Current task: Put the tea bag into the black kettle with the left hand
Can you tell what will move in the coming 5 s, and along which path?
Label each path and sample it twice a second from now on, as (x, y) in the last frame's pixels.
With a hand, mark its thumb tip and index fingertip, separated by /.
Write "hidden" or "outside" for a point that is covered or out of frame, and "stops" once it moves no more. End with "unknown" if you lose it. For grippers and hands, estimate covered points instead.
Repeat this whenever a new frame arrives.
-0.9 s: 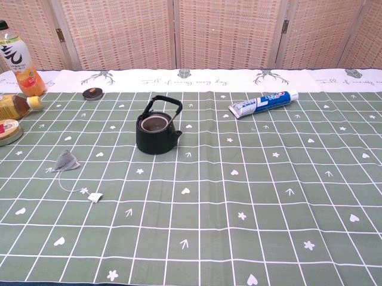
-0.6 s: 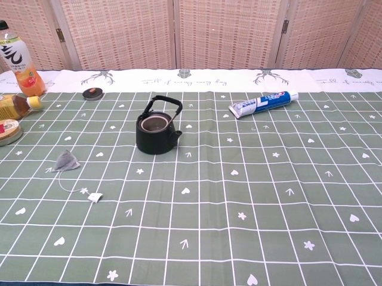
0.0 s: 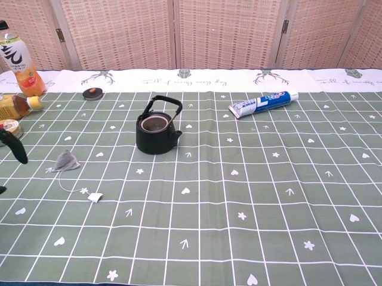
pyramid tea bag with string and tag: (66, 162) hidden hidden (66, 162) (66, 162) hidden hidden (71, 164) (107, 150) (109, 104) (136, 117)
left robot hand: (5, 189)/(25, 162) (69, 197)/(86, 172) (100, 204)/(114, 183) (97, 206)/(107, 190) (95, 201)/(102, 192) (91, 198)/(94, 194) (89, 189)/(78, 189) (91, 153)/(79, 151) (100, 77)/(89, 72) (120, 36)/(110, 31) (136, 52)/(128, 48)

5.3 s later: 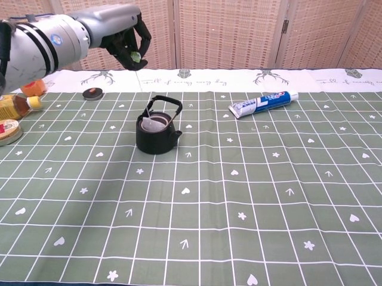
left robot hand: (146, 62)/(138, 58) (138, 107)/(130, 102) (131, 150)/(121, 146) (131, 171)/(134, 144) (123, 174)/(144, 114) (113, 167)/(137, 109) (119, 162)/(145, 116) (125, 169)/(151, 125) (131, 171)/(156, 128) (108, 138)/(132, 89) outside

